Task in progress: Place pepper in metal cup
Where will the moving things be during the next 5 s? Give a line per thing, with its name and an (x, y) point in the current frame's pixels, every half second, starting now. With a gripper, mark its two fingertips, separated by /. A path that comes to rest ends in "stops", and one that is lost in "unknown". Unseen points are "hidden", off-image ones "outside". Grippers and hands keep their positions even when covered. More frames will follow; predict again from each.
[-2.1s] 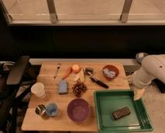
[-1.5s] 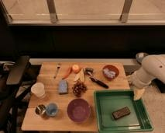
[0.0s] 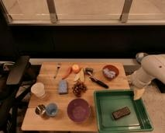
robot's right gripper: (134, 99)/(124, 81) (125, 88)/(112, 72) (107, 81)/(93, 68) (107, 81)/(93, 68) (102, 79)/(88, 68) (90, 76)/(77, 66) (82, 75)/(69, 66) (77, 75)/(63, 67) (77, 75)/(63, 67) (74, 76)/(60, 68) (73, 77)/(59, 70)

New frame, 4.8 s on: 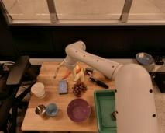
red chili pepper: (68, 73) (68, 73) (68, 73) (68, 73) (67, 73) (67, 73) (65, 73) (65, 72) (64, 73) (58, 87) (57, 88)
robot's right gripper: (73, 77)/(59, 69) (72, 77)/(58, 69) (70, 76)/(57, 69) (69, 76)/(56, 69) (70, 77)/(58, 70) (67, 76)/(61, 73) (66, 75)/(65, 75) (66, 72)/(65, 71) (64, 75)/(63, 75) (59, 87)/(58, 87) (58, 89)/(57, 89)

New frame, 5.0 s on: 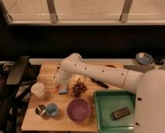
red chili pepper: (57, 88) (52, 95) (47, 103) (43, 106) (40, 108) (37, 111) (36, 114) (37, 116) (37, 116) (45, 123) hidden
robot's right gripper: (58, 89)/(57, 89) (57, 90)/(56, 90) (50, 101)/(49, 100) (41, 106)/(40, 106) (41, 106)/(40, 106) (39, 110)/(37, 110) (38, 113)/(36, 112) (42, 117)/(31, 113) (45, 117)/(29, 112) (46, 116)/(30, 110) (48, 107)/(31, 102)

